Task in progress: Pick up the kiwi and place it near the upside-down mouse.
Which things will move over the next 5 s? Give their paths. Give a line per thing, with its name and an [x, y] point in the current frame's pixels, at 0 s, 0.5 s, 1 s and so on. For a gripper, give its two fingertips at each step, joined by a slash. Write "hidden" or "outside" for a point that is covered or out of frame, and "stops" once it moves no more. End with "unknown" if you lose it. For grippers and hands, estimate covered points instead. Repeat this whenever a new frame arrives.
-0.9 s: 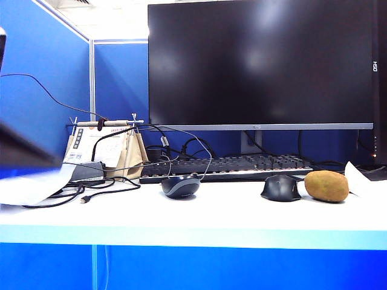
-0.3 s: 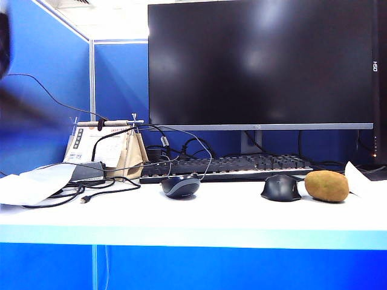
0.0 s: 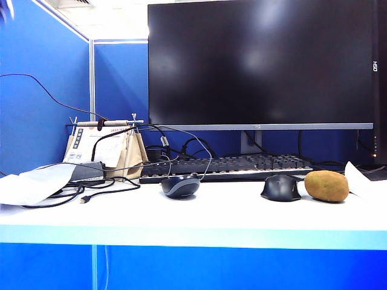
brown kiwi: [327, 186] [327, 186] [327, 186] [327, 186] [327, 186] [327, 186] [327, 186] [329, 186] [321, 146] [257, 112] [204, 139]
robot's left gripper: outside [103, 74]/[103, 74] [106, 66]/[106, 66] [108, 62]/[108, 62] [106, 68]/[106, 68] [105, 69]/[105, 69] stops
robot's right gripper: outside outside outside [364, 18]/[382, 31] [335, 123]/[360, 129] [309, 169]/[333, 165] [311, 197]/[335, 193] [312, 194]/[327, 191] [304, 166]/[319, 168] [235, 110]/[249, 112] [181, 141]/[197, 142]

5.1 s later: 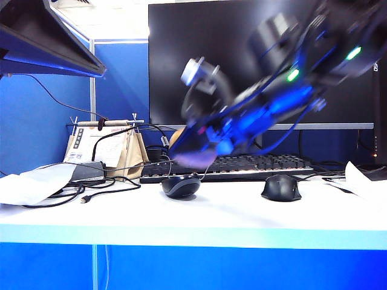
brown kiwi: [193, 148] [179, 173] [176, 192] stops
robot's left gripper: [104, 72]/[104, 72] [104, 72]/[104, 72] [104, 72]/[104, 72] [104, 72]/[104, 72] [104, 72]/[104, 72] [104, 72]/[104, 72] [104, 72]/[104, 72] [87, 95]/[87, 95] [73, 130]/[73, 130] [19, 157]/[19, 157] outside
robot's right gripper: [172, 151]/[188, 152] [154, 177]/[171, 178] [150, 198]/[168, 199] [149, 199]/[169, 200] [150, 203]/[182, 202] [153, 166]/[185, 168] [178, 91]/[183, 92] [260, 79]/[270, 80] outside outside outside

